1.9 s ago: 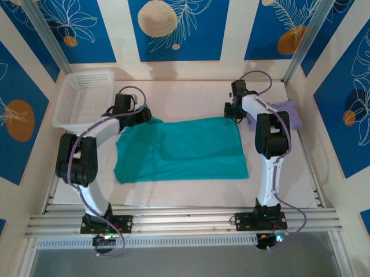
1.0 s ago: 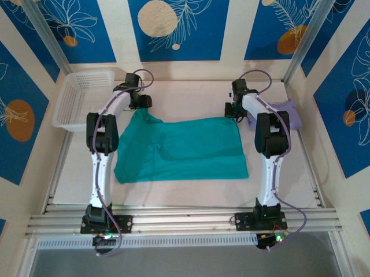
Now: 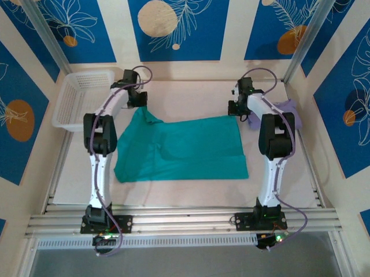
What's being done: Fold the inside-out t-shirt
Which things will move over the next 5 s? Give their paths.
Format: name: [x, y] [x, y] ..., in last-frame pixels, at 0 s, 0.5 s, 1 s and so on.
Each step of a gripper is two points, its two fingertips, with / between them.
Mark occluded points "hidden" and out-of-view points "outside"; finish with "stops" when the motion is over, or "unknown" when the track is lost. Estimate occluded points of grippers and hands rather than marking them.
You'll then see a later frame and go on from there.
teal t-shirt: [179, 148] [179, 150] [179, 155] stops
robot's left gripper: [144, 104]/[144, 104] [129, 103]/[129, 103] [125, 125]/[125, 125] [125, 139]/[125, 139] [127, 143]/[127, 143] [127, 144]/[127, 144] [127, 144]/[127, 144] [128, 149]/[128, 149] [119, 156]/[128, 152] [130, 155]/[134, 153] [121, 160]/[130, 156]
robot's right gripper: [233, 112]/[233, 112] [236, 112]/[236, 112] [239, 127]/[240, 127] [239, 143]/[241, 144] [193, 143]/[202, 140] [149, 164]/[155, 156] [147, 162]/[149, 159] [150, 159]/[151, 159] [154, 167]/[157, 162] [149, 159]/[151, 158] [157, 164]/[160, 162]

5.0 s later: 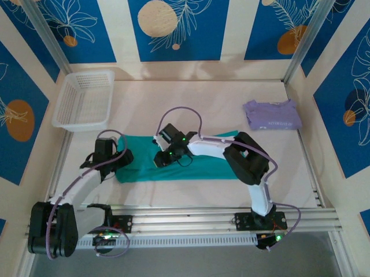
teal t-shirt: [181, 157] [181, 157] [181, 157] [181, 156] [155, 145] [169, 149] [172, 150] stops
robot's left gripper: [120, 160]/[130, 155] [118, 156]/[134, 150] [132, 156]/[140, 154] [135, 154]/[135, 154] [118, 128]/[118, 128] [185, 143]/[192, 146] [169, 149]/[181, 150] [186, 163]/[196, 164] [191, 152]/[200, 155] [139, 139]/[151, 136] [143, 150]/[154, 148]
robot's right gripper: [157, 163]/[160, 161] [159, 160]/[165, 157] [160, 160]/[166, 157] [169, 157]/[175, 154] [201, 144]/[208, 142] [220, 141]/[229, 141] [196, 142]/[206, 141] [192, 132]/[197, 132] [207, 129]/[215, 131] [191, 146]/[200, 146] [194, 150]/[207, 152]

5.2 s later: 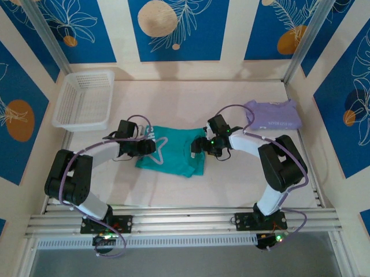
teal t-shirt: [172, 151] [178, 156] [184, 160] [190, 165] [188, 164] [187, 158] [193, 133] [192, 124] [186, 136] [183, 148] [182, 148]
robot's left gripper: [143, 151]/[154, 149] [167, 180]/[177, 181] [172, 137]/[183, 139] [182, 132]/[192, 136] [189, 137]/[193, 139] [186, 133]/[186, 133] [183, 113]/[183, 113] [175, 85]/[176, 85] [167, 138]/[167, 138] [163, 141]/[163, 141] [156, 136]/[166, 136]
robot's right gripper: [193, 150]/[206, 153] [210, 138]/[224, 142] [216, 149]/[230, 153] [214, 154]/[226, 158] [212, 152]/[217, 154] [214, 148]/[215, 148] [213, 119]/[213, 120] [212, 87]/[213, 86] [203, 135]/[203, 135] [199, 140]/[200, 140] [202, 133]/[212, 132]

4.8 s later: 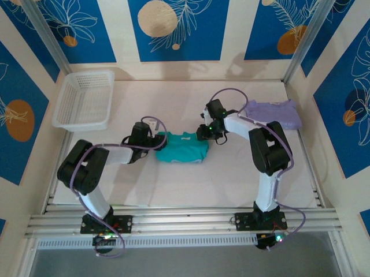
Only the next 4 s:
teal t-shirt: [182, 148] [182, 148] [182, 148] [191, 143] [244, 115] [255, 102] [269, 112] stops
robot's left gripper: [160, 138]/[165, 138] [156, 140]/[165, 140] [160, 151]/[165, 151] [151, 143]/[161, 141] [148, 142]/[159, 140] [151, 143]/[161, 142] [152, 142]/[162, 141] [140, 134]/[154, 134] [105, 137]/[127, 136]
robot's right gripper: [199, 137]/[206, 137] [201, 143]/[215, 146] [193, 147]/[201, 150] [209, 135]/[210, 135] [249, 107]/[250, 107] [265, 92]/[267, 91] [281, 108]/[291, 107] [265, 94]/[288, 93] [230, 137]/[250, 136]

